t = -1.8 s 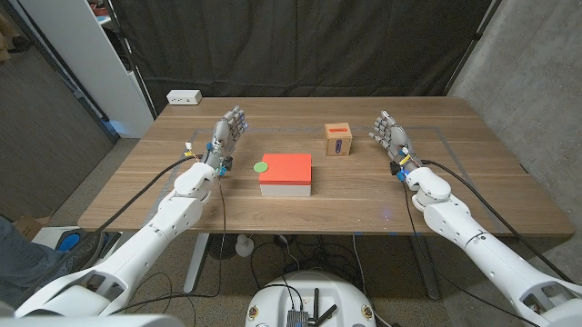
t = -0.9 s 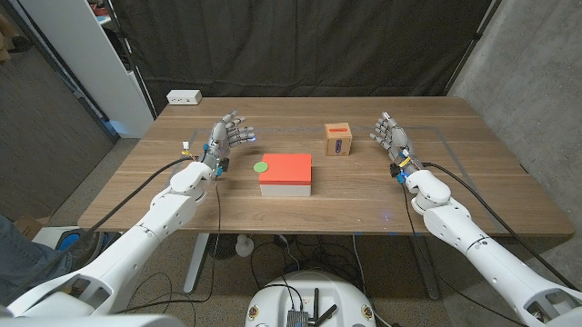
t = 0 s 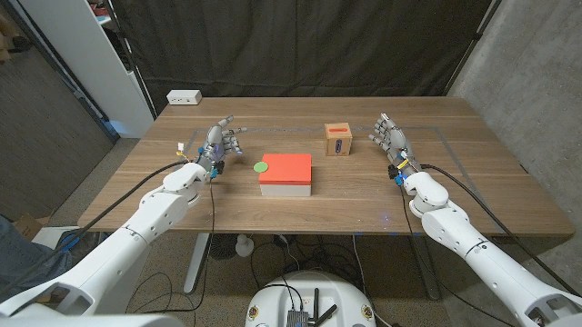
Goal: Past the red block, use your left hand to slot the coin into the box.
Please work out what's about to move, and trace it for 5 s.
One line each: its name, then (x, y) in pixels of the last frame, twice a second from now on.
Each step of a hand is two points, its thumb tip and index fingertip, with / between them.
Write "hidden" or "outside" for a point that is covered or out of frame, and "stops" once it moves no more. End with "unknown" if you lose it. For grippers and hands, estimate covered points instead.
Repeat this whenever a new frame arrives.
left robot hand: (233, 116)/(246, 129) (237, 127)/(245, 135) (237, 133)/(243, 139) (237, 139)/(240, 144) (235, 144)/(239, 148) (233, 150)/(236, 154) (233, 156)/(237, 161) (238, 159)/(241, 165) (244, 160)/(248, 167) (250, 161)/(254, 169) (255, 164)/(258, 170)
right robot hand: (383, 114)/(378, 120) (382, 115)/(377, 122) (381, 116)/(377, 123) (381, 117)/(377, 123) (380, 118)/(377, 124) (383, 119)/(379, 126) (386, 119)/(380, 126) (388, 120)/(383, 127) (391, 121)/(386, 127) (394, 122)/(389, 128) (397, 123)/(391, 129)

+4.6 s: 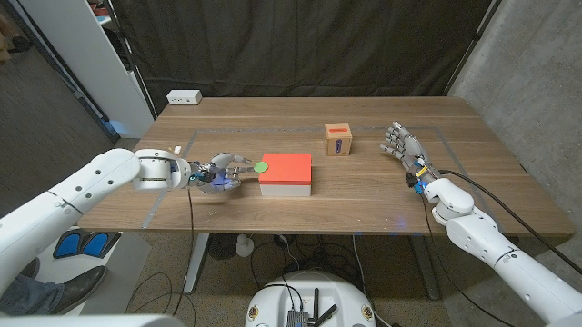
green coin: (261, 167) (261, 167) (261, 167) (262, 167) (263, 167) (262, 161) (261, 155) (260, 148) (259, 139) (260, 129) (264, 119)
left robot hand: (251, 162)/(255, 169) (256, 164)/(258, 170) (257, 165)/(260, 171) (258, 167)/(260, 171) (259, 168)/(260, 171) (258, 162)/(259, 165) (258, 157)/(258, 160) (257, 150)/(257, 153) (256, 141)/(256, 144) (258, 131)/(257, 133) (261, 122)/(260, 123)
right robot hand: (395, 123)/(389, 128) (397, 123)/(391, 129) (399, 124)/(392, 130) (400, 126)/(394, 133) (401, 129)/(396, 135) (403, 128)/(397, 134) (405, 127)/(399, 133) (407, 126)/(401, 132) (409, 126)/(404, 132) stops

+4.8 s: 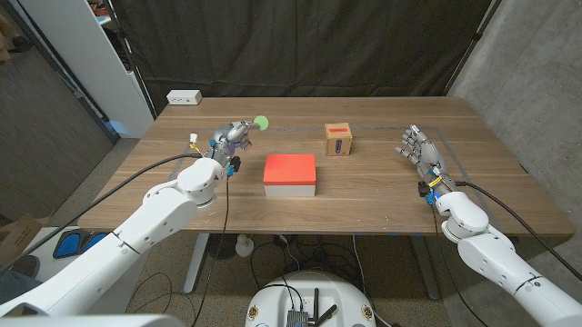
green coin: (261, 123) (268, 115) (276, 107) (285, 102) (295, 98) (306, 98) (318, 100) (327, 105) (331, 111) (335, 116) (338, 121)
left robot hand: (259, 125)/(257, 127) (265, 117)/(264, 116) (271, 109)/(271, 107) (280, 103)/(280, 100) (291, 99)/(290, 96) (304, 98)/(302, 95) (317, 99)/(313, 96) (326, 104)/(324, 101) (331, 109)/(328, 106) (336, 114)/(332, 111) (340, 120)/(336, 115)
right robot hand: (412, 125)/(406, 131) (415, 128)/(410, 134) (418, 131)/(413, 136) (420, 132)/(414, 137) (421, 133)/(414, 138) (421, 134)/(415, 138) (422, 134)/(416, 139) (422, 134)/(416, 139) (424, 135)/(418, 140) stops

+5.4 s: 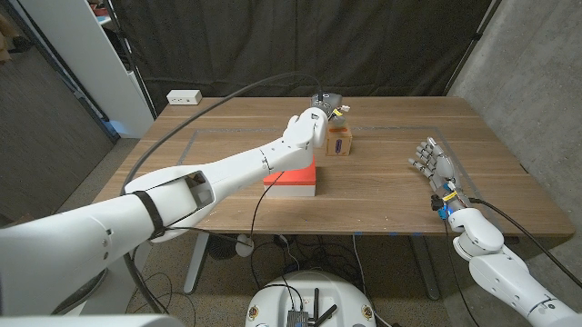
robot's left hand: (336, 121) (336, 122) (335, 124) (336, 124) (337, 125) (337, 127) (336, 130) stops

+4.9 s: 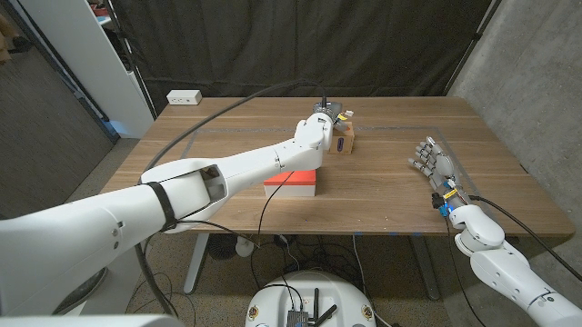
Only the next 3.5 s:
left robot hand: (345, 127)/(340, 122) (345, 127)/(340, 120) (344, 121)/(340, 112) (340, 112)/(335, 102) (327, 108)/(320, 98) (308, 110)/(301, 97) (288, 108)/(286, 103) (268, 106)/(271, 109)
right robot hand: (427, 137)/(421, 143) (429, 136)/(423, 142) (430, 134)/(423, 139) (427, 131)/(421, 137) (419, 130)/(414, 135) (407, 128)/(403, 132) (403, 127)/(398, 130) (399, 126)/(394, 128)

